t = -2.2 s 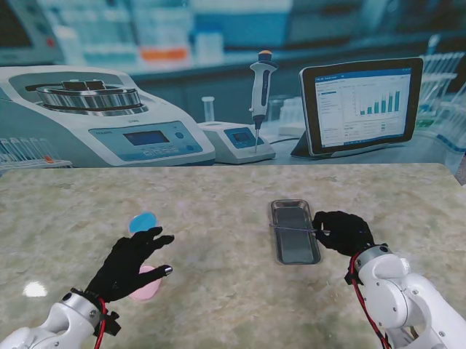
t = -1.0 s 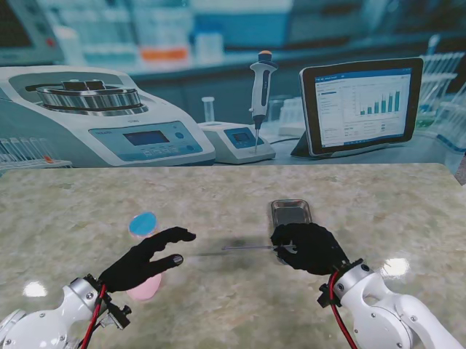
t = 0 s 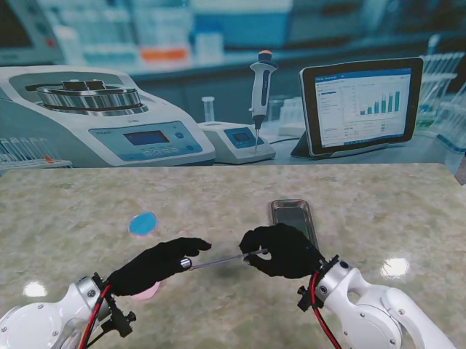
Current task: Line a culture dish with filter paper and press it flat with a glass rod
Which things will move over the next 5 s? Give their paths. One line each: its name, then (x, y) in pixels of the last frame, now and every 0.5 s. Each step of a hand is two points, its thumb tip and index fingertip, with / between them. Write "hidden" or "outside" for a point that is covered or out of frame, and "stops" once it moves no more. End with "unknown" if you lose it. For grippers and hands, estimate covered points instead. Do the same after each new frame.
glass rod: (228, 260) (223, 259) (219, 257) (217, 257) (215, 258) (212, 259) (210, 259) (208, 260) (203, 256) (198, 251) (182, 242)
left hand: (189, 263)/(210, 246) (192, 267)/(213, 256) (195, 271)/(215, 267) (197, 273)/(215, 275) (199, 271)/(209, 281) (203, 270)/(198, 285) (206, 269)/(193, 278) (205, 266)/(192, 276) (202, 262)/(189, 273) (199, 258)/(186, 267) (187, 248)/(175, 257)
right hand: (246, 259)/(242, 250) (240, 258)/(237, 249) (237, 256)/(234, 248) (233, 254)/(230, 247) (231, 254)/(228, 247) (228, 256)/(226, 249) (226, 258)/(222, 249) (227, 261)/(216, 243) (233, 262)/(222, 231) (235, 262)/(229, 227) (236, 262)/(234, 226)

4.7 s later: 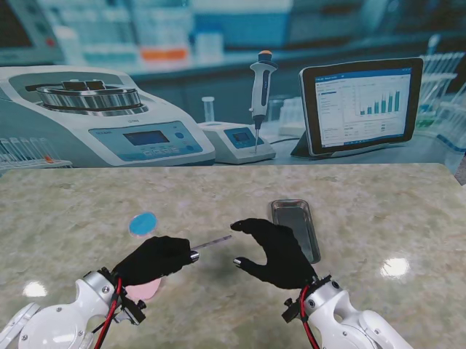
glass rod: (195, 248) (171, 237) (146, 226) (129, 225) (118, 228) (118, 230) (117, 230) (115, 231) (117, 234) stops
left hand: (197, 255)/(184, 265) (180, 243)/(167, 250) (161, 232)/(149, 238) (145, 230)/(133, 235) (136, 232)/(124, 235) (136, 234)/(124, 237) (135, 234)/(123, 237) (134, 234)/(122, 238) (137, 238)/(124, 241) stops
right hand: (235, 262)/(232, 226) (238, 262)/(236, 226) (239, 262)/(239, 225) stops

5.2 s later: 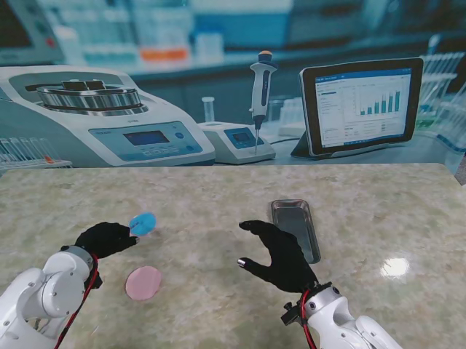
glass rod: (117, 236) (120, 241) (124, 241) (122, 236) (121, 238) (125, 241) (127, 239) (128, 240) (129, 240) (126, 236) (124, 236)
left hand: (138, 239)/(125, 242) (141, 246)/(127, 248) (143, 245)/(130, 247) (142, 241)/(129, 243) (142, 242)/(128, 245) (146, 246)/(132, 248) (146, 244)/(133, 245) (148, 245)/(135, 246) (149, 245)/(136, 246) (146, 240)/(133, 242) (144, 240)/(131, 242)

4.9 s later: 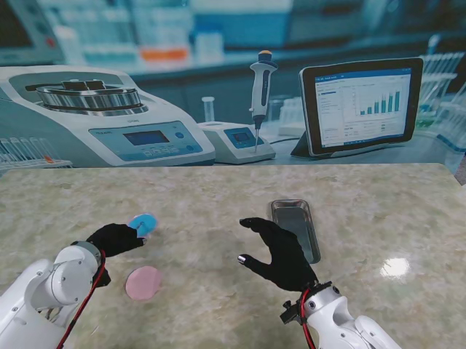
glass rod: (125, 236) (120, 234) (126, 237) (124, 238) (118, 236) (121, 240) (127, 245) (127, 243) (125, 234) (133, 230) (158, 237)
left hand: (145, 241)/(132, 243) (141, 238)/(127, 241) (146, 241)/(133, 243) (144, 243)/(131, 244) (139, 240)/(126, 242) (141, 243)/(128, 246) (147, 250)/(134, 252) (147, 247)/(133, 249) (146, 238)/(133, 241) (152, 233)/(139, 238) (171, 243)/(158, 248)

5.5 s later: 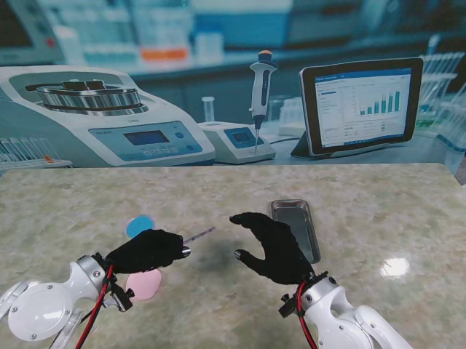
glass rod: (182, 244) (197, 250) (204, 252) (206, 252) (208, 256) (210, 258) (210, 258) (211, 257) (223, 253) (241, 248) (258, 244)
left hand: (189, 252)/(176, 257) (202, 259)/(189, 265) (209, 260)/(196, 265) (211, 261)/(197, 266) (213, 265)/(199, 270) (214, 265)/(200, 270) (214, 265)/(201, 270) (212, 265)/(216, 258) (204, 259)/(211, 243) (192, 252)/(200, 229) (180, 244)/(189, 214)
right hand: (235, 253)/(231, 219) (224, 257)/(218, 220) (213, 265)/(208, 235) (208, 267)/(209, 247) (210, 267)/(212, 255) (212, 264)/(219, 256) (212, 263)/(220, 257) (213, 261)/(221, 256) (222, 257)/(232, 252) (237, 251)/(249, 247) (252, 245)/(266, 241)

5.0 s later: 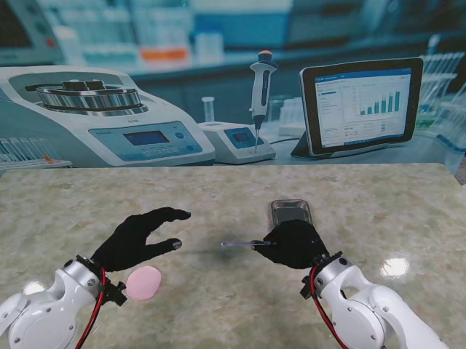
glass rod: (258, 244) (278, 235) (299, 226) (307, 225) (309, 233) (311, 240) (314, 244) (318, 246) (313, 251) stops
left hand: (180, 244)/(189, 214) (182, 256)/(191, 227) (184, 269)/(192, 240) (184, 272)/(192, 243) (184, 271)/(191, 244) (183, 271)/(190, 244) (182, 271)/(189, 244) stops
right hand: (252, 245)/(266, 241) (273, 237)/(285, 233) (294, 229)/(306, 224) (301, 229)/(312, 224) (301, 236)/(312, 231) (303, 243)/(313, 237) (306, 247)/(316, 241) (309, 249)/(318, 242) (310, 252)/(318, 243) (309, 249)/(318, 238) (307, 246)/(318, 235)

